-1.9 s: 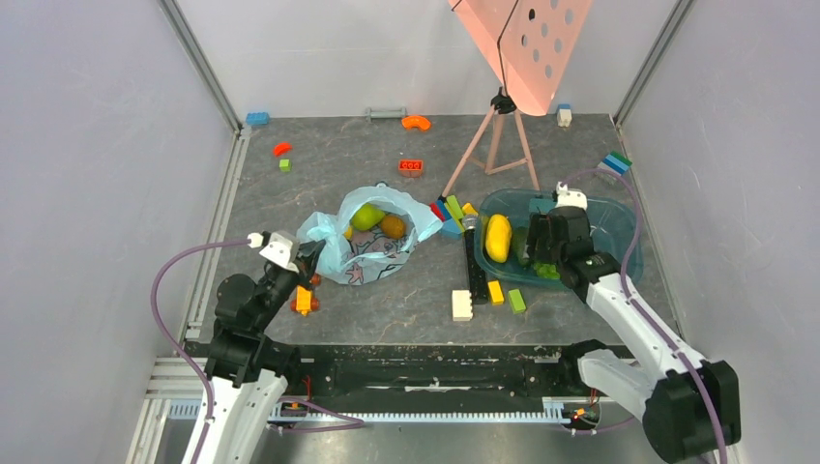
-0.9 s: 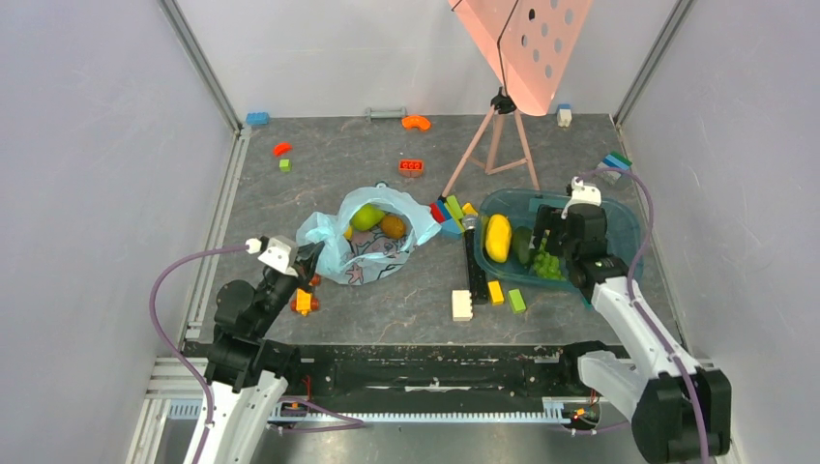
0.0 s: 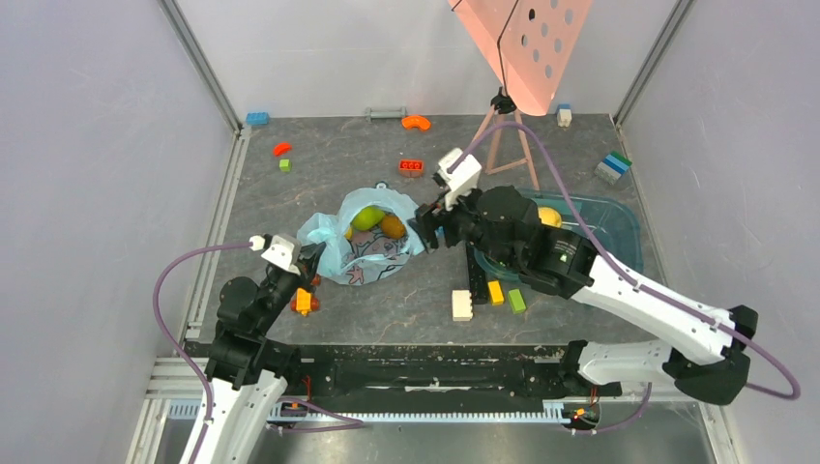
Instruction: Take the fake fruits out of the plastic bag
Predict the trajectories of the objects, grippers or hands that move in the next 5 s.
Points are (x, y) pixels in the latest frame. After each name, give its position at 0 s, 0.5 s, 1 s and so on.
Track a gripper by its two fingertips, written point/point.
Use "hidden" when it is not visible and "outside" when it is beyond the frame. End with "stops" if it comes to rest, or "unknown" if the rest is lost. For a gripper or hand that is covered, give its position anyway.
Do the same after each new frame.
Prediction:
light blue plastic bag: (368, 236) (368, 236) (365, 237) (364, 235) (361, 232) (354, 231) (352, 232) (353, 234) (355, 235) (359, 237) (373, 237)
green pear: (366, 217) (364, 220) (364, 220) hidden hidden hidden hidden hidden hidden (381, 214) (401, 214)
robot's left gripper: (324, 241)/(324, 241) (323, 241)/(323, 241) (320, 242)/(320, 242) (316, 245)/(316, 245) (311, 245)/(311, 245) (305, 242)/(305, 242) (304, 242)/(304, 242) (304, 242)/(304, 242) (304, 242)/(304, 242) (308, 241)/(308, 241) (318, 243)/(318, 243)
robot's right gripper: (410, 219)/(438, 195) (359, 238)/(373, 222) (367, 227)/(378, 219) (360, 242)/(374, 231) (339, 237)/(361, 221) (328, 252)/(352, 235) (331, 258)/(351, 244) (345, 257)/(366, 242) (349, 239)/(371, 222) (358, 237)/(380, 217) (367, 258)/(384, 234)

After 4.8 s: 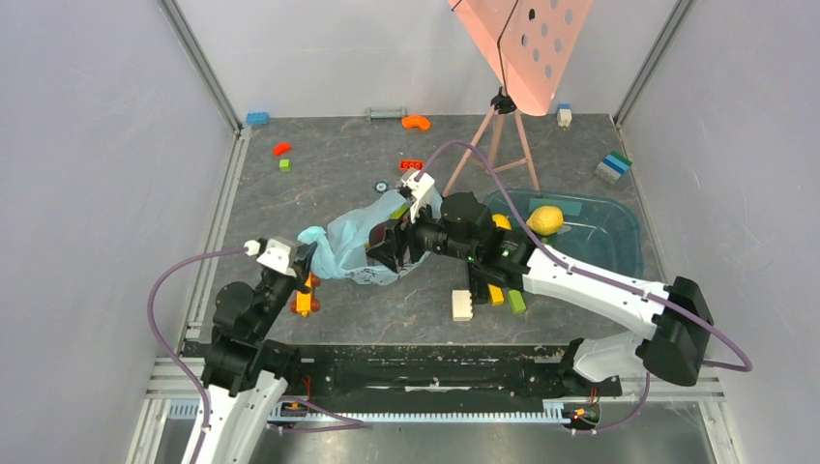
light blue plastic bag: (372, 240) (377, 230) (378, 240) (389, 253) (399, 256) (396, 230) (379, 214) (368, 238) (368, 260) (369, 267) (370, 269)
dark red fruit: (382, 237) (366, 266) (380, 313) (422, 314) (433, 329) (440, 336) hidden hidden hidden hidden hidden
green pear: (401, 214) hidden hidden (432, 261) (432, 258) hidden hidden hidden hidden hidden hidden
brown kiwi: hidden hidden hidden (409, 272) (410, 273) hidden hidden (357, 258) hidden hidden hidden
yellow fruit: hidden (369, 236) hidden (392, 261) (394, 260) hidden hidden (348, 244) hidden hidden hidden
robot's left gripper: (315, 241)/(315, 241) (317, 239)/(317, 239) (312, 229)/(312, 229) (309, 228)/(309, 228) (320, 225)/(320, 225) (324, 168)/(324, 168) (292, 148)/(292, 148) (295, 173)/(295, 173) (308, 200)/(308, 200) (312, 215)/(312, 215) (315, 216)/(315, 216)
robot's right gripper: (368, 251)/(386, 229) (354, 280)/(366, 257) (369, 340)/(374, 310) (409, 339)/(411, 302) (425, 351)/(428, 319) (426, 364)/(428, 333) (442, 318)/(458, 290) (485, 249)/(512, 239) (539, 235)/(569, 236) (544, 239)/(574, 242) (540, 239)/(576, 243)

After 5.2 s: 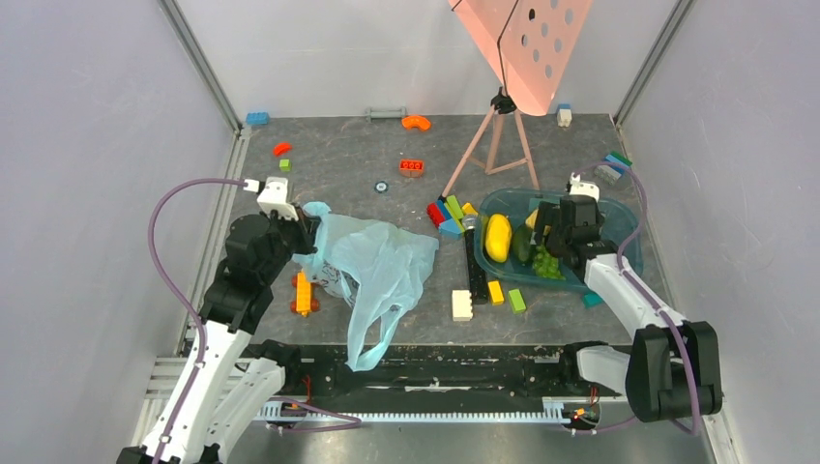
light blue plastic bag: (370, 269) (372, 270) (372, 270) (372, 270) (371, 266) (370, 257) (383, 248) stops
robot's left gripper: (318, 217)/(318, 217) (322, 219)/(322, 219) (324, 220)/(324, 220) (326, 220)/(326, 220) (322, 220)/(322, 220) (319, 227)/(319, 227) (316, 238)/(316, 238) (337, 255)/(337, 255) (344, 263)/(344, 263) stops
robot's right gripper: (541, 233)/(577, 240) (550, 218)/(587, 228) (526, 228)/(563, 234) (394, 279)/(428, 254) (346, 293)/(379, 263) (388, 243)/(401, 235) (418, 211)/(418, 210) (418, 230)/(418, 230) (420, 230)/(428, 229) (399, 232)/(422, 213) (405, 256)/(411, 249)

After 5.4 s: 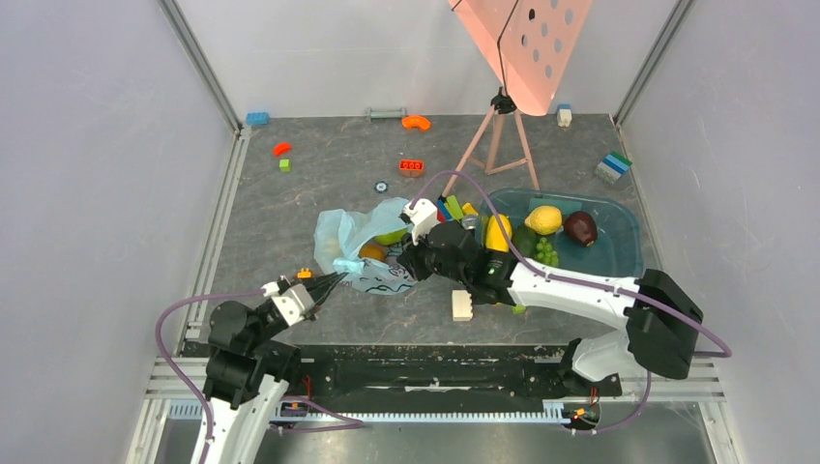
light blue plastic bag: (382, 246) (385, 248) (387, 250) (385, 249) (383, 247) (380, 243) (377, 236) (374, 227) (375, 224) (382, 234) (388, 242)
robot's left gripper: (347, 268)/(347, 268) (344, 272)/(344, 272) (339, 270)/(339, 270) (340, 271)/(340, 271) (339, 267)/(339, 267) (337, 261)/(337, 261) (334, 252)/(334, 252) (335, 248)/(335, 248) (333, 249)/(333, 249) (310, 235)/(311, 236) (283, 220)/(321, 225)
robot's right gripper: (398, 257)/(402, 254) (394, 287)/(397, 283) (416, 298)/(418, 295) (377, 273)/(389, 257) (381, 258)/(395, 238) (376, 249)/(393, 224) (370, 232)/(388, 209) (369, 225)/(387, 204) (369, 221)/(386, 202) (381, 233)/(397, 212) (381, 234)/(399, 212)

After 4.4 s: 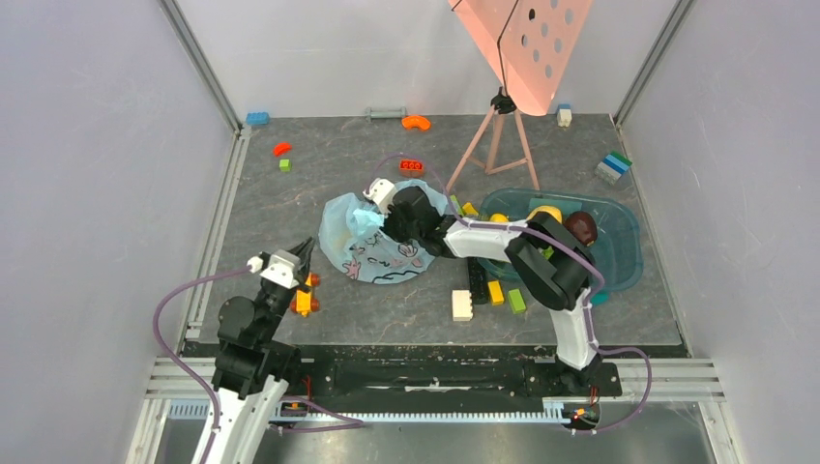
light blue plastic bag: (382, 233) (387, 240) (393, 251) (393, 256) (396, 265) (401, 270) (406, 270) stops
green pear: hidden hidden hidden (424, 251) (430, 259) (430, 230) hidden hidden hidden hidden (566, 244)
robot's left gripper: (312, 237)/(313, 237) (283, 221)/(317, 225) (285, 229)/(323, 226) (303, 231)/(338, 230) (315, 229)/(349, 231) (318, 231)/(350, 232) (316, 233)/(349, 233) (317, 234)/(349, 234) (320, 236)/(352, 238) (345, 234)/(372, 244) (386, 244)/(416, 267)
robot's right gripper: (381, 233)/(398, 212) (379, 234)/(398, 211) (386, 227)/(407, 204) (403, 240)/(423, 216) (417, 279)/(430, 250) (402, 260)/(414, 229) (477, 203)/(510, 193) (542, 225)/(574, 227) (551, 227)/(581, 230) (549, 225)/(586, 229) (547, 220)/(584, 224)

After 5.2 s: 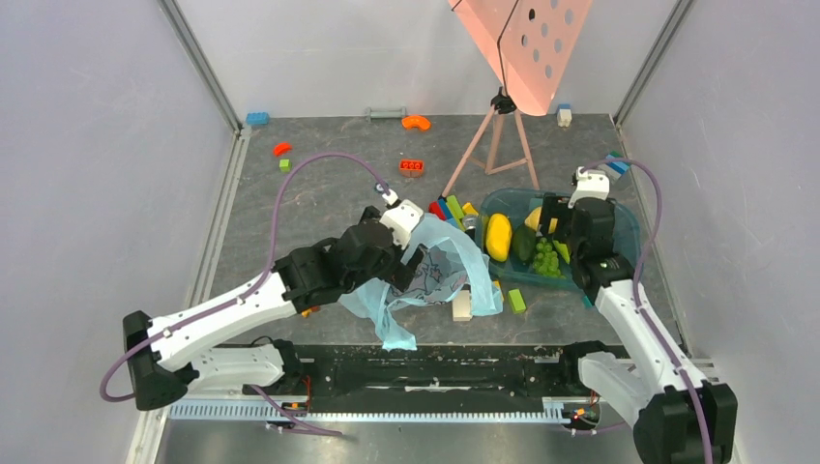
light blue plastic bag: (411, 270) (411, 270) (410, 272) (409, 274) (405, 280) (404, 283) (404, 283) (403, 285) (398, 288) (393, 286) (386, 278)
brown kiwi: hidden (391, 272) (391, 272) (390, 272) (389, 273) (386, 273) (386, 275) (387, 278) (385, 278) (380, 277) (370, 276)
robot's left gripper: (385, 239)/(417, 263) (393, 246)/(393, 246) (395, 247)/(395, 247) (399, 247)/(399, 247) (399, 247)/(399, 247) (390, 245)/(390, 245) (389, 255)/(389, 255) (383, 265)/(383, 265) (364, 267)/(364, 267) (371, 268)/(371, 268) (371, 262)/(371, 262)
robot's right gripper: (545, 215)/(584, 218) (488, 222)/(515, 211) (419, 263)/(419, 262) (390, 310)/(390, 310) (355, 336)/(356, 334) (370, 347)/(371, 345) (382, 313)/(383, 311) (386, 297)/(387, 296) (387, 321)/(394, 311) (359, 309)/(380, 281) (344, 304)/(365, 273)

